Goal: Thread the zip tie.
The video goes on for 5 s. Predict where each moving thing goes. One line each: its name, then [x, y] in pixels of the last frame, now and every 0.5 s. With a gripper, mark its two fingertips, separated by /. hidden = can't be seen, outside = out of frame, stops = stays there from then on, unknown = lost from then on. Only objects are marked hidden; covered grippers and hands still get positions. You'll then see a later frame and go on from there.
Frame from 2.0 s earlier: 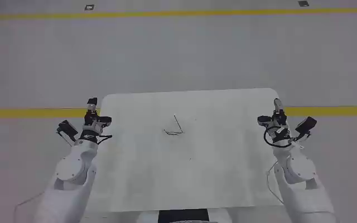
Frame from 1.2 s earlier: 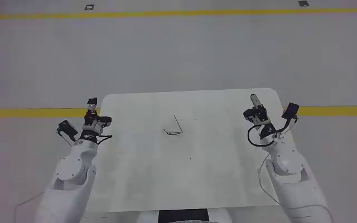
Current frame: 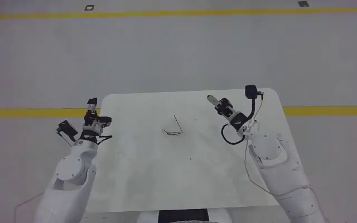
robot's right gripper: [208, 96]/[219, 102] [171, 115]/[190, 106] [170, 118]/[189, 107] [163, 110]/[182, 98] [162, 122]/[181, 106] [158, 128]/[178, 112] [158, 128]/[178, 112] [158, 128]/[178, 112] [155, 135]/[178, 120] [153, 129]/[178, 119] [154, 132]/[179, 119]

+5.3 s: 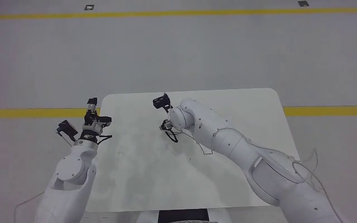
black zip tie: [173, 132] [173, 132] [173, 132] [173, 132] [172, 132] [172, 131] [172, 131] [174, 128] [175, 121] [172, 116] [168, 113]
robot's right gripper: [158, 130]/[179, 120] [166, 130]/[176, 124] [168, 132]/[173, 128] [170, 132]/[174, 129] [170, 133]/[172, 131] [169, 133]/[174, 129] [170, 134]/[173, 131] [173, 128]/[173, 128] [175, 120]/[175, 120] [171, 116]/[171, 116] [168, 109]/[168, 109]

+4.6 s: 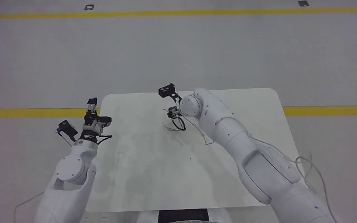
black zip tie: [171, 115] [168, 112] [164, 110] [163, 104] [165, 96] [162, 93] [159, 90] [157, 88] [154, 89] [152, 91] [150, 91]
robot's left gripper: [107, 118]/[93, 99] [107, 118]/[93, 99] [107, 118]/[93, 99] [104, 111]/[104, 100] [104, 106]/[121, 105] [111, 99]/[140, 114] [118, 98]/[145, 122] [123, 94]/[148, 118] [128, 95]/[148, 119] [126, 91]/[147, 115] [127, 88]/[146, 111]
robot's right gripper: [169, 114]/[170, 114] [167, 109]/[167, 109] [162, 108]/[163, 108] [165, 100]/[165, 100] [164, 95]/[164, 95] [163, 90]/[164, 90] [159, 84]/[159, 85] [156, 86]/[157, 86] [153, 87]/[153, 88] stops

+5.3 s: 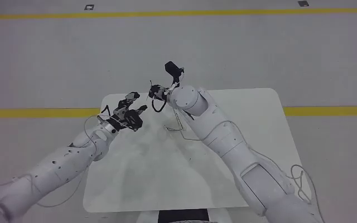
black zip tie: [150, 90] [148, 92] [147, 93] [146, 94] [144, 94] [134, 88] [129, 88] [129, 90] [129, 93] [137, 97] [139, 99]
robot's left gripper: [135, 91]/[146, 107] [139, 93]/[146, 104] [142, 96]/[145, 101] [143, 98]/[143, 98] [140, 97]/[140, 97] [126, 90]/[126, 90] [124, 92]/[124, 92] [124, 95]/[124, 95] [124, 97]/[124, 97] [129, 101]/[129, 101] [133, 103]/[133, 103]
robot's right gripper: [149, 89]/[150, 89] [147, 91]/[147, 91] [146, 92]/[146, 92] [146, 92]/[147, 92] [146, 82]/[161, 93] [159, 77]/[179, 91] [160, 77]/[178, 91] [170, 77]/[177, 93] [166, 79]/[171, 94] [171, 80]/[163, 100] [171, 81]/[160, 103]

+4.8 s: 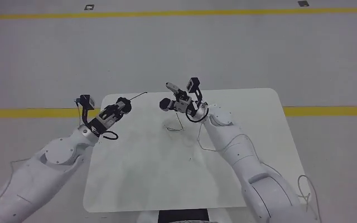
black zip tie: [137, 97] [143, 101] stops
robot's left gripper: [129, 100]/[129, 100] [134, 105]/[134, 105] [134, 105]/[134, 105] [134, 105]/[134, 105] [134, 105]/[134, 105] [134, 105]/[134, 105] [134, 105]/[134, 105] [134, 105]/[134, 105] [134, 105]/[134, 105] [137, 109]/[131, 98] [136, 113]/[125, 94]
robot's right gripper: [168, 82]/[160, 103] [172, 80]/[157, 102] [160, 91]/[154, 98] [157, 94]/[154, 99] [156, 97]/[152, 103] [157, 98]/[153, 106] [155, 94]/[151, 101] [154, 94]/[152, 98] stops

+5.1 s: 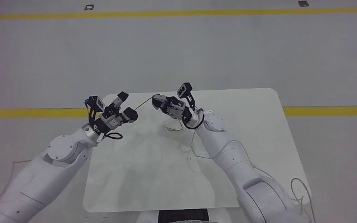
black zip tie: [143, 103] [144, 104] [141, 107] [138, 109] [138, 109] [139, 108] [138, 109] [136, 111] [134, 113] stops
robot's left gripper: [136, 112]/[125, 94] [142, 117]/[123, 99] [144, 117]/[125, 99] [144, 114]/[132, 100] [142, 109]/[139, 105] [142, 109]/[138, 103] [142, 108]/[139, 105] [142, 110]/[139, 106] [142, 110]/[141, 108] [141, 111]/[141, 111] [137, 113]/[137, 113]
robot's right gripper: [153, 96]/[153, 96] [153, 97]/[153, 97] [147, 101]/[147, 101] [145, 105]/[145, 105] [147, 102]/[147, 102] [147, 104]/[147, 104] [146, 105]/[146, 105] [145, 107]/[145, 108] [144, 109]/[144, 109] [144, 108]/[144, 109] [162, 96]/[161, 113]

